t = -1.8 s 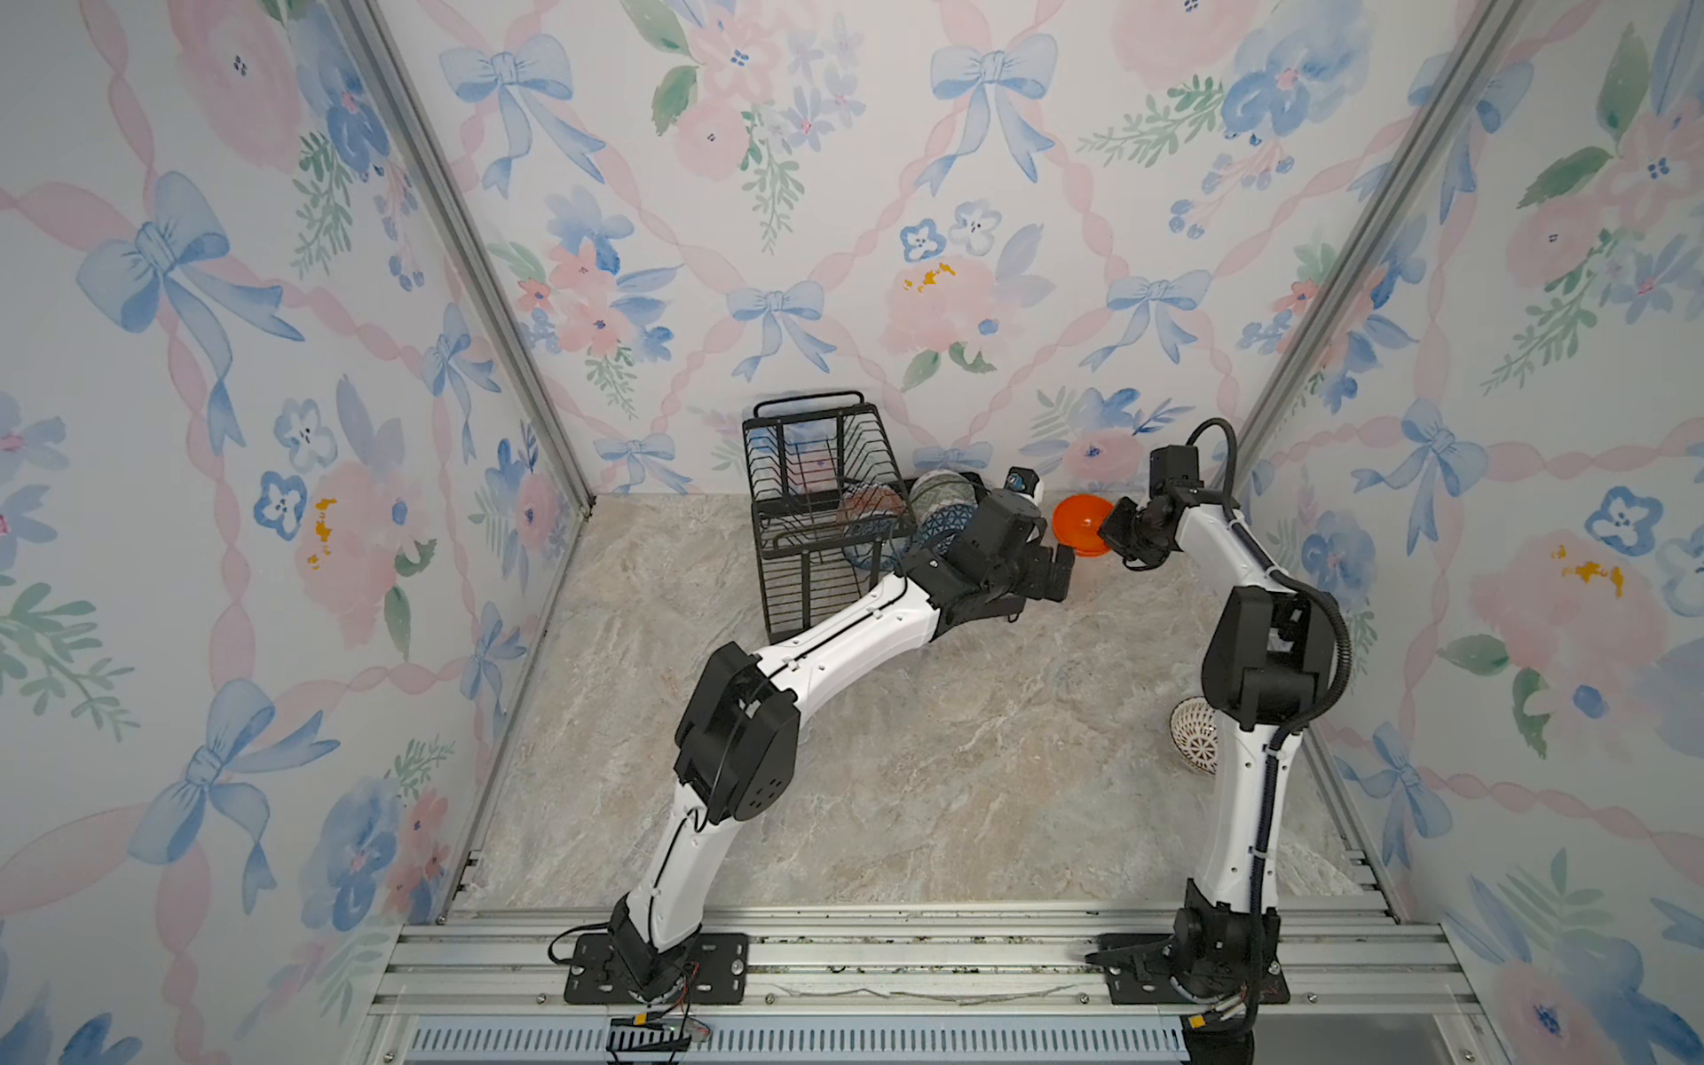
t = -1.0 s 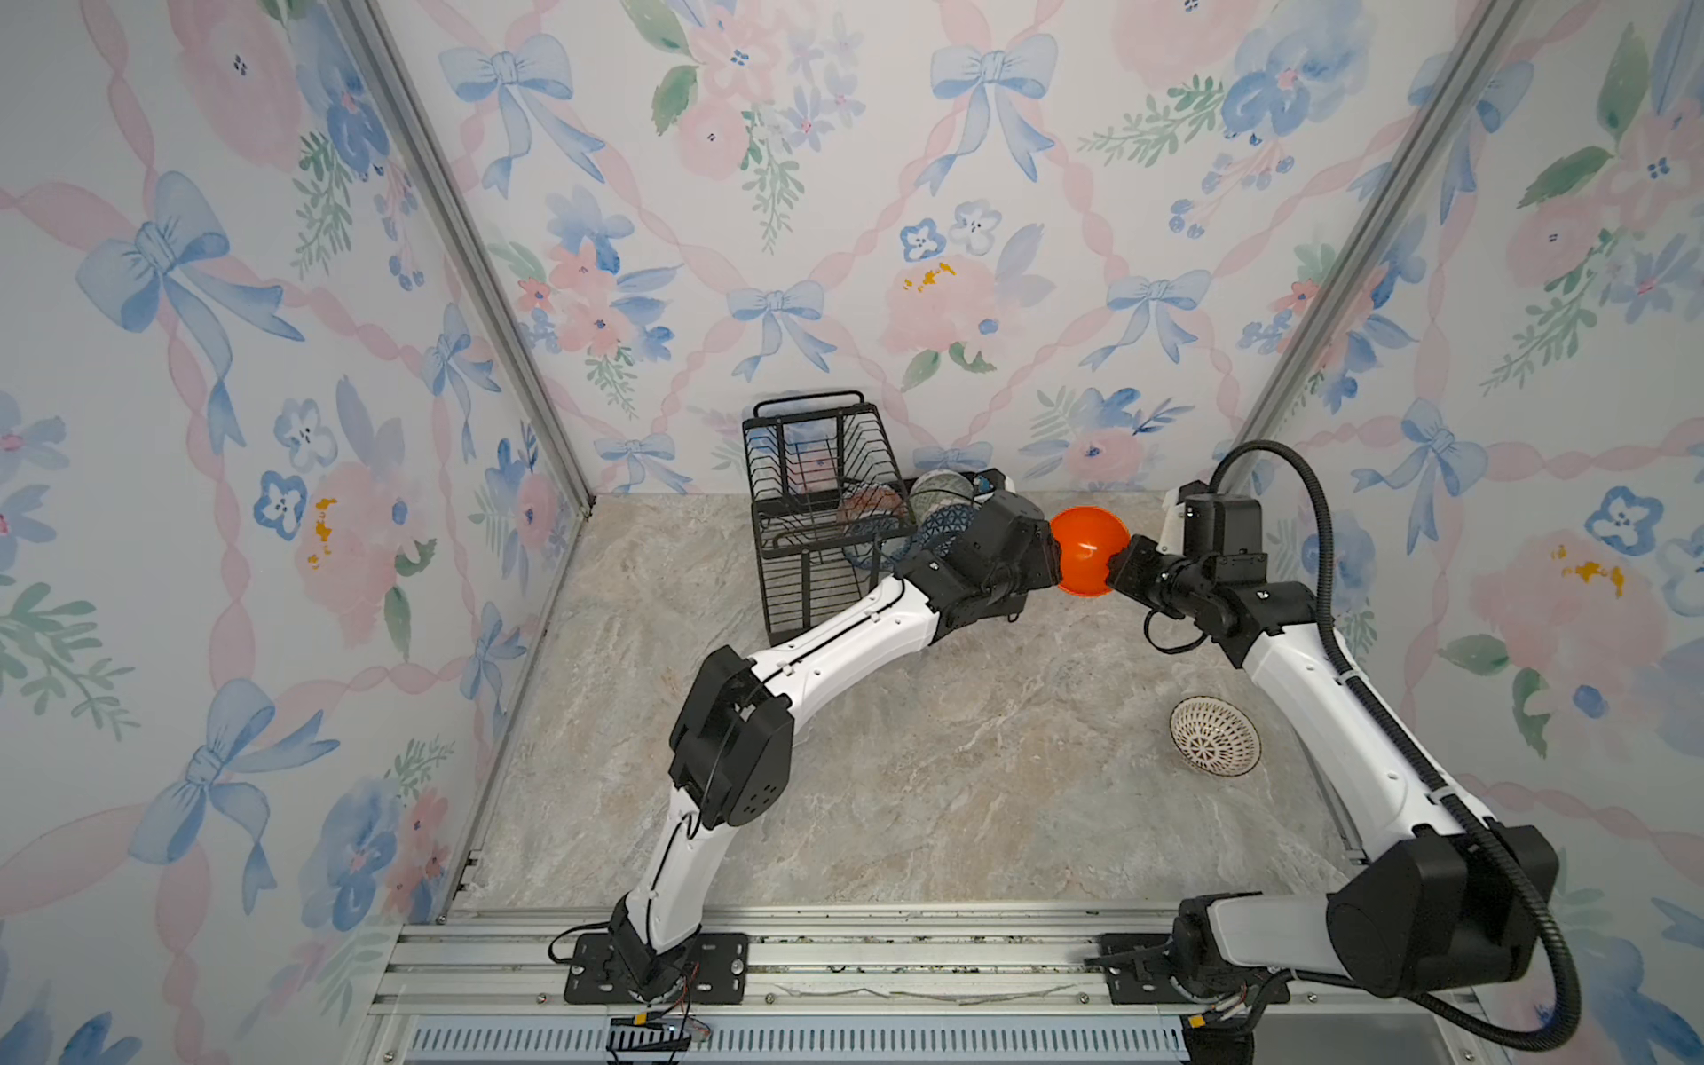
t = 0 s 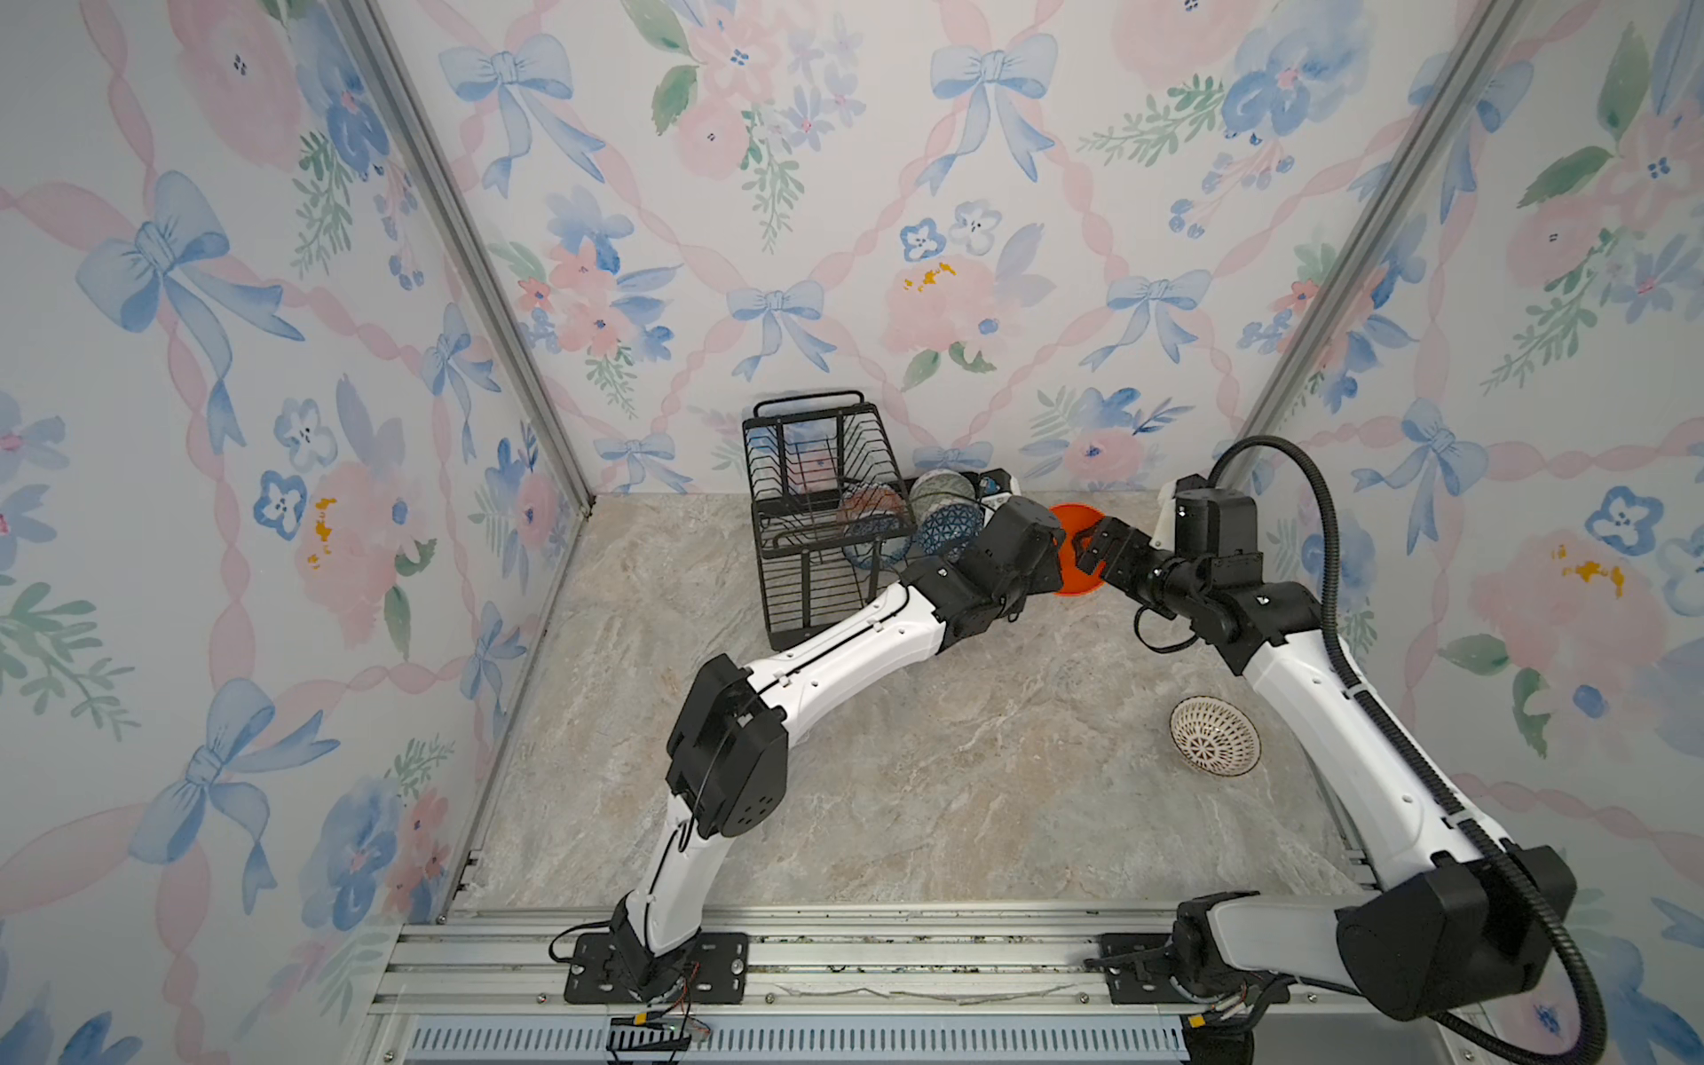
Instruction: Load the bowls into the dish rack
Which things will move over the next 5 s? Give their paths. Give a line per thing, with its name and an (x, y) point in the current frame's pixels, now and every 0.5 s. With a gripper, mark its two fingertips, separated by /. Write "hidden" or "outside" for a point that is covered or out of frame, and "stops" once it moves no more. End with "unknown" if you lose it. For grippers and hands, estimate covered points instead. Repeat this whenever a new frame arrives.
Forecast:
orange bowl: (1070, 548) (1065, 482) (1038, 477) (1058, 486) (1040, 481) (1033, 472) (1030, 460) (1006, 501) (960, 562) (922, 572) (900, 567)
robot's left gripper: (1035, 551)/(1041, 549) (1022, 482)/(1028, 481) (998, 471)/(1004, 471) (1015, 476)/(1022, 477) (999, 474)/(1006, 474) (991, 473)/(1000, 474) (934, 483)/(1002, 487) (839, 535)/(918, 532) (794, 568)/(864, 560) (802, 585)/(869, 578) (812, 593)/(877, 588)
robot's right gripper: (1077, 538)/(1131, 570) (1113, 505)/(1152, 554) (1133, 439)/(1133, 509) (1094, 415)/(1078, 480) (1058, 438)/(1053, 457) (1043, 436)/(1041, 443) (1048, 417)/(1047, 420) (1022, 465)/(1021, 467) (952, 534)/(953, 536) (914, 542)/(914, 544) (887, 532)/(887, 535)

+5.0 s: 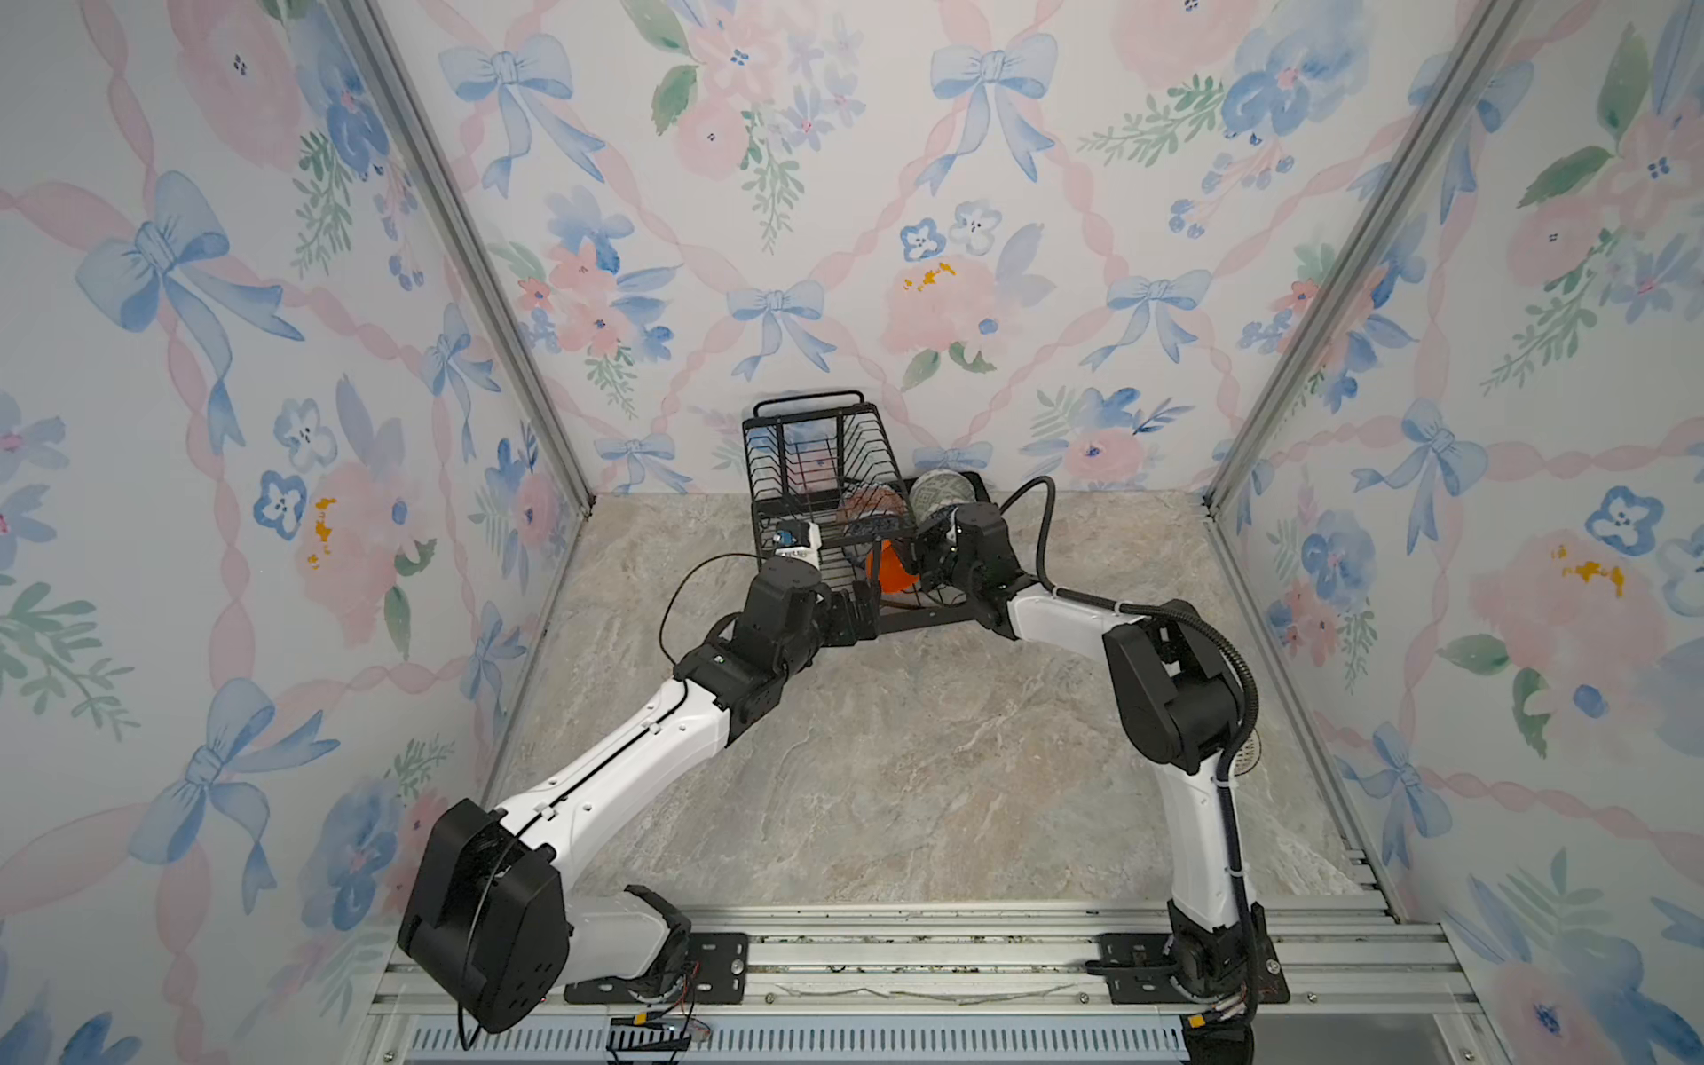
robot's left gripper: (812, 593)/(877, 588) (809, 594)/(874, 588) (809, 594)/(873, 588) (809, 595)/(873, 589) (805, 600)/(869, 593) (804, 600)/(868, 593) (804, 600)/(868, 593) (811, 608)/(875, 601) (916, 589)/(979, 594) (970, 580)/(1026, 588) (1000, 586)/(1054, 599)
robot's right gripper: (887, 532)/(887, 535) (874, 527)/(874, 529) (868, 528)/(868, 530) (875, 539)/(875, 541) (875, 545)/(875, 551) (876, 549)/(876, 565) (893, 553)/(894, 579) (926, 536)/(941, 576) (975, 592)/(1022, 625) (1035, 594)/(1083, 634) (1067, 605)/(1112, 651)

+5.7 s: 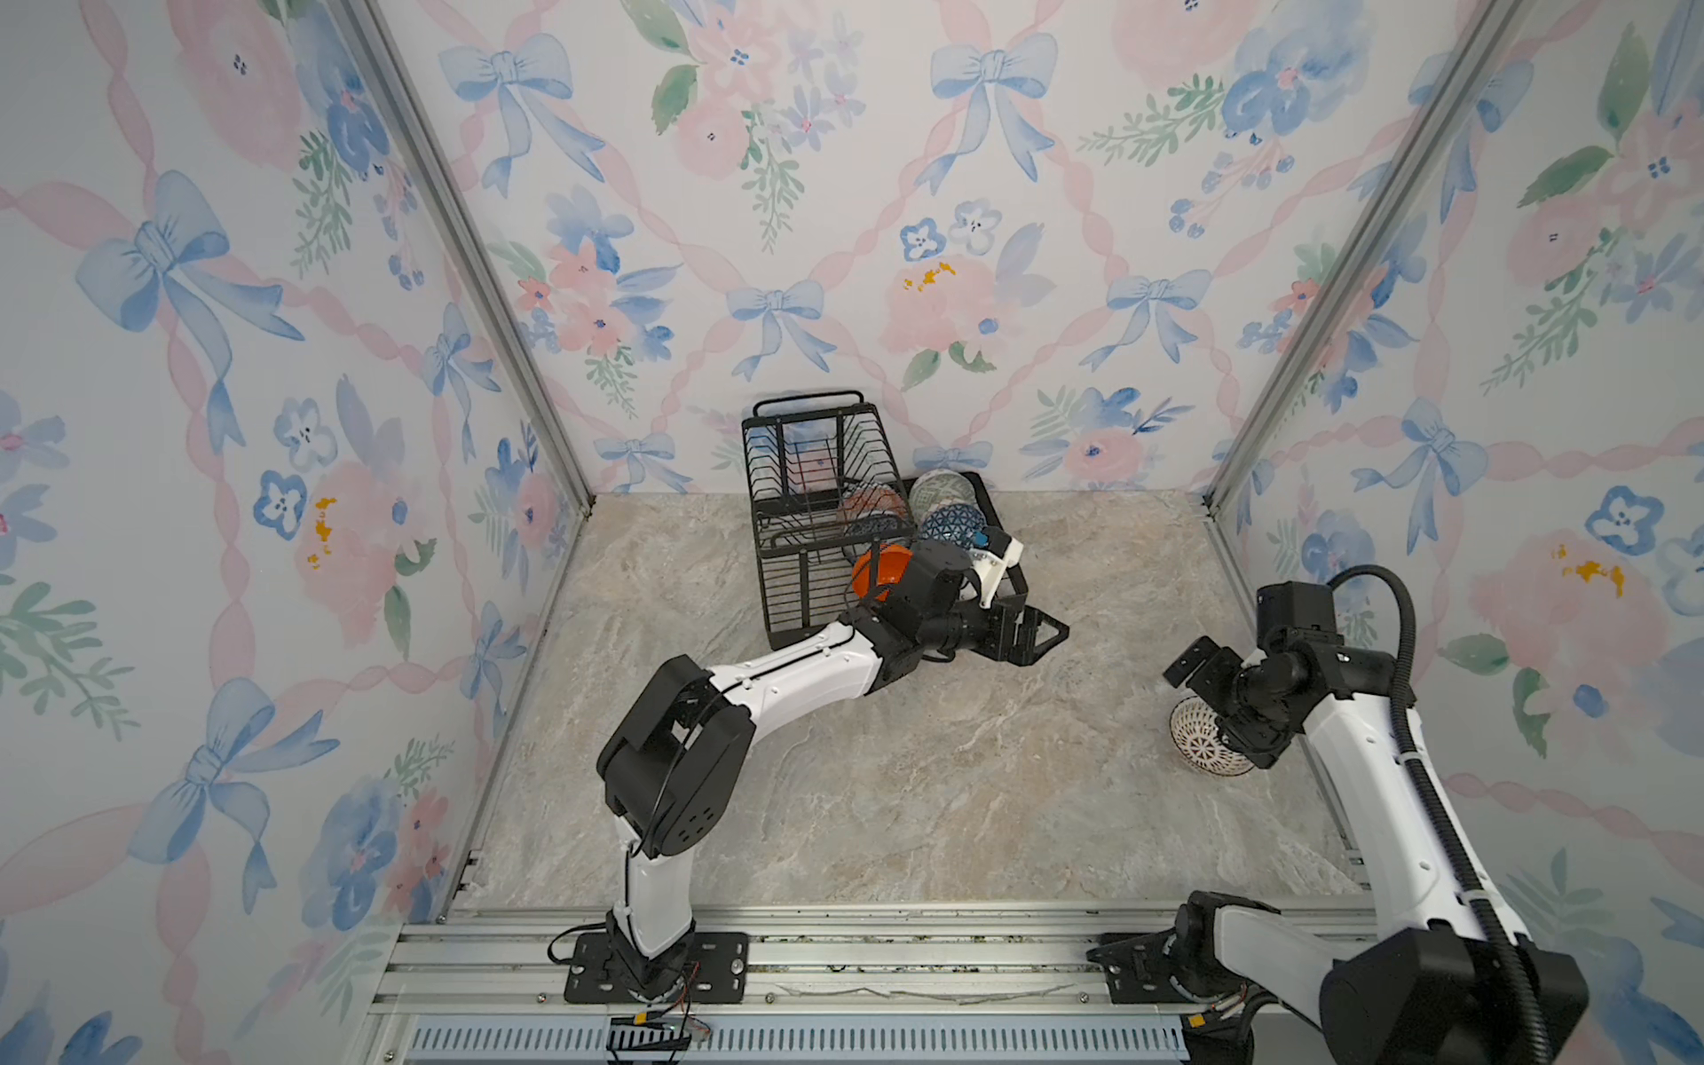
white bowl with brown pattern: (1214, 735) (1214, 735) (1204, 729) (1134, 711) (1053, 691) (1038, 683) (1038, 682) (1038, 682) (1038, 682) (1045, 682) (1047, 671)
robot's left gripper: (1016, 617)/(1066, 633) (1016, 633)/(1066, 645) (1002, 653)/(1055, 664) (979, 645)/(1035, 654) (941, 641)/(998, 647) (915, 639)/(972, 641) stops
robot's right gripper: (1171, 680)/(1230, 737) (1222, 733)/(1270, 786) (1212, 755)/(1233, 777) (1177, 730)/(1182, 733) (1074, 709)/(1078, 710) (1058, 693)/(1071, 698) (1064, 672)/(1096, 683) (1043, 641)/(1074, 667) (1013, 649)/(1039, 678) (1021, 649)/(1038, 670) (1024, 652)/(1030, 660)

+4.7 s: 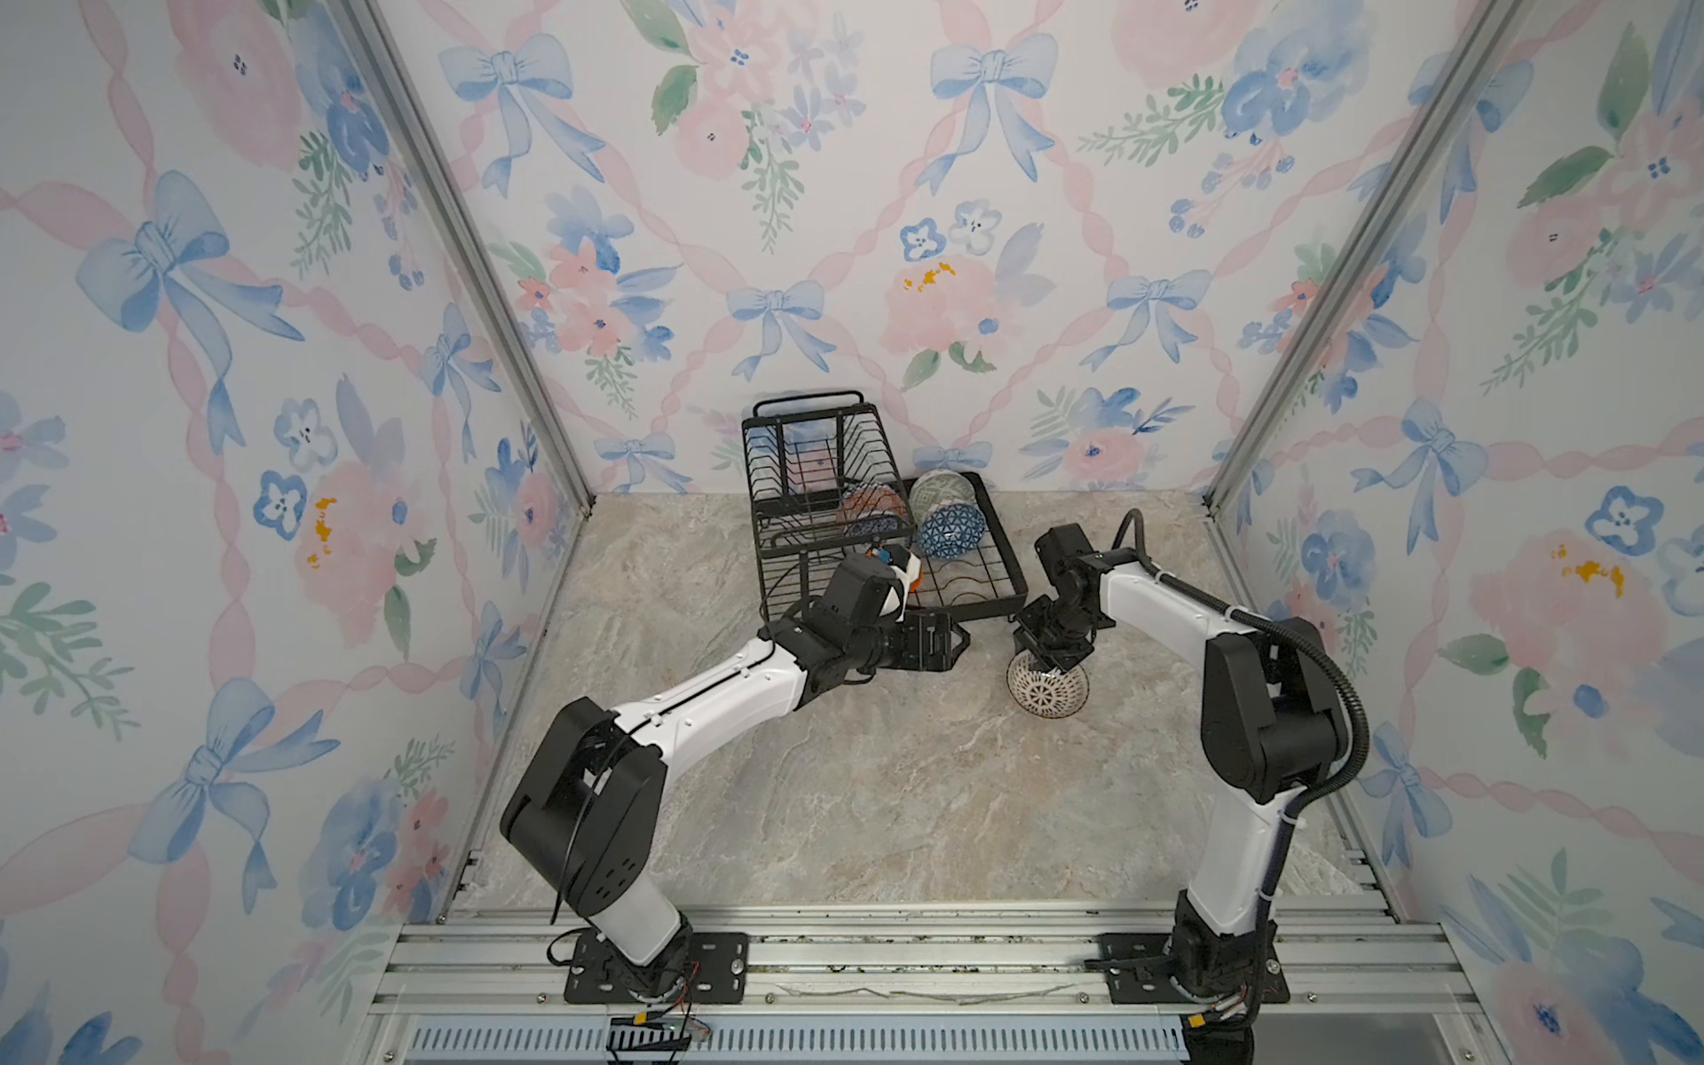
white bowl with brown pattern: (1049, 682) (1045, 663) (1028, 622) (988, 529) (959, 515) (950, 533) (948, 549) (951, 558) stops
robot's left gripper: (910, 639)/(967, 641) (909, 638)/(966, 640) (903, 624)/(961, 630) (884, 603)/(947, 615) (874, 607)/(938, 619) (875, 614)/(939, 627) (876, 615)/(941, 627) (876, 615)/(941, 628) (876, 614)/(941, 628) (872, 611)/(936, 625) (858, 604)/(925, 619)
robot's right gripper: (1020, 654)/(1032, 668) (1024, 645)/(1028, 651) (1009, 585)/(1010, 587) (987, 491)/(988, 493) (951, 483)/(951, 485) (951, 510)/(951, 512) (950, 525)/(950, 526) (956, 536)/(956, 538) (958, 539)/(958, 550) (959, 540)/(961, 555) (965, 521)/(972, 552)

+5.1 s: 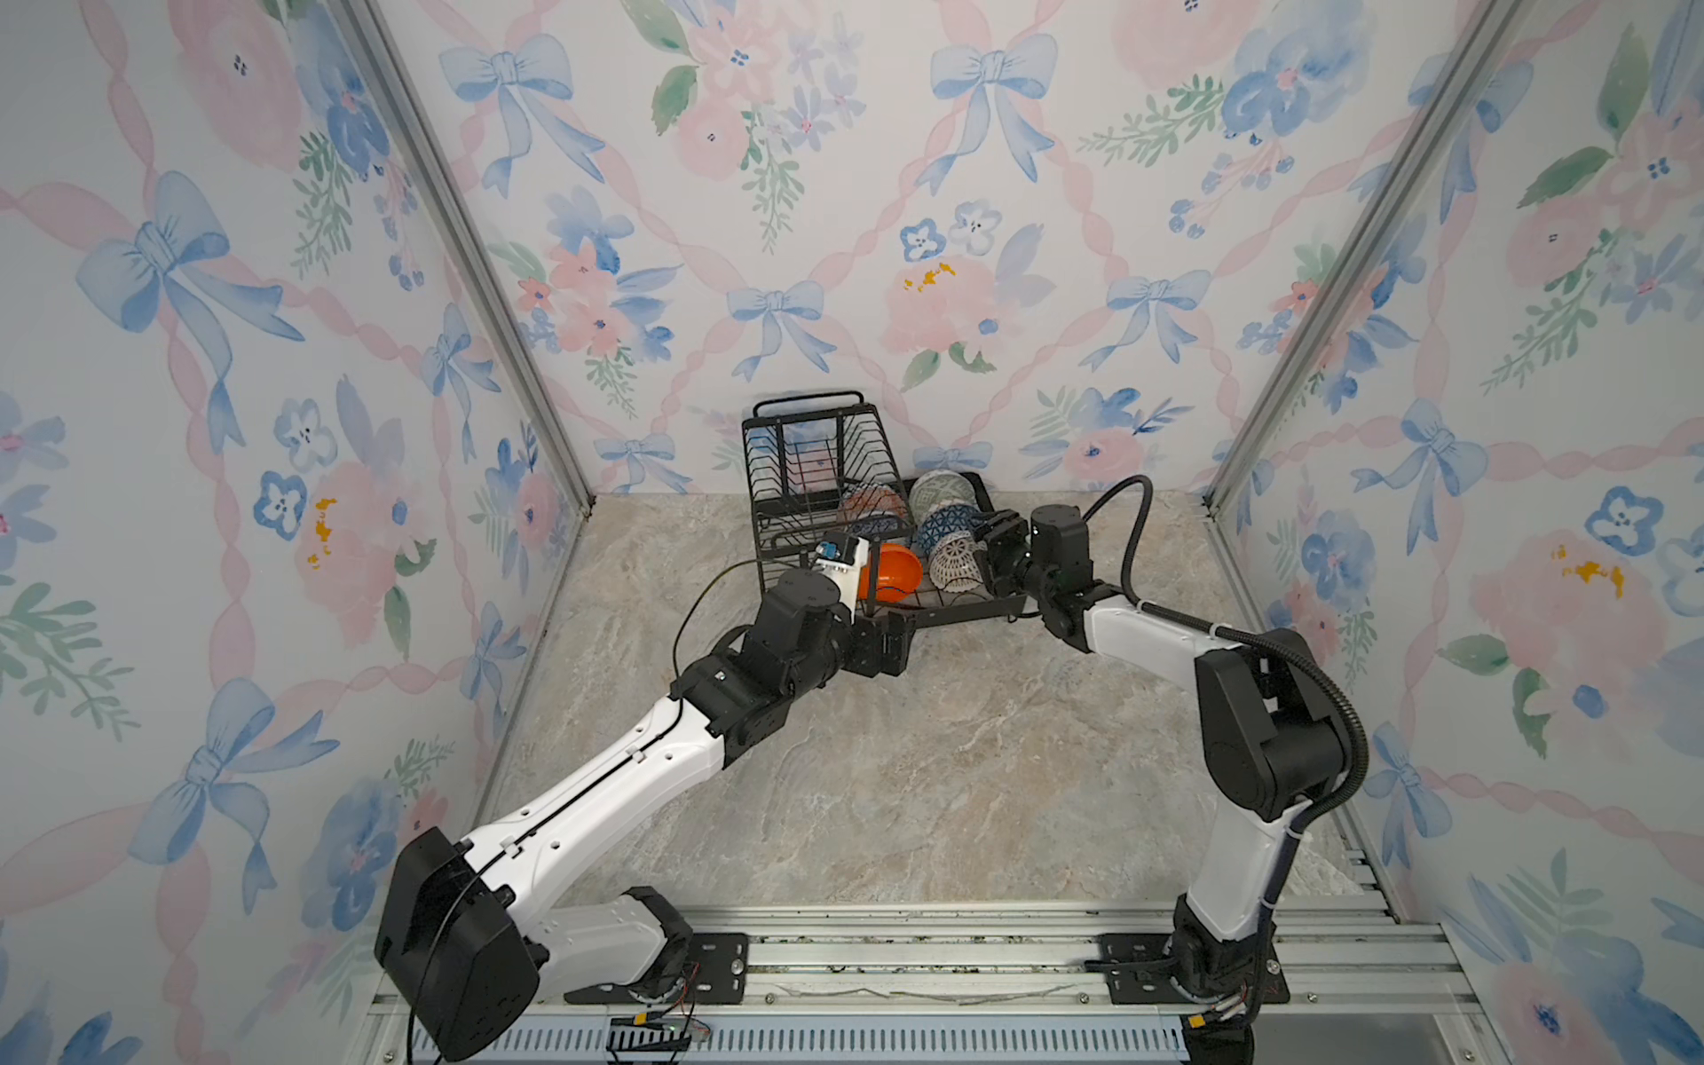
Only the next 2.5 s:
robot's left gripper: (849, 602)/(916, 618) (656, 617)/(733, 609) (605, 681)/(674, 659) (626, 664)/(693, 647) (637, 645)/(703, 632) (651, 654)/(717, 647)
robot's right gripper: (969, 516)/(977, 551) (1070, 510)/(1103, 558) (1176, 577)/(1242, 613) (1153, 626)/(1221, 646) (1137, 637)/(1203, 655) (1110, 653)/(1175, 663)

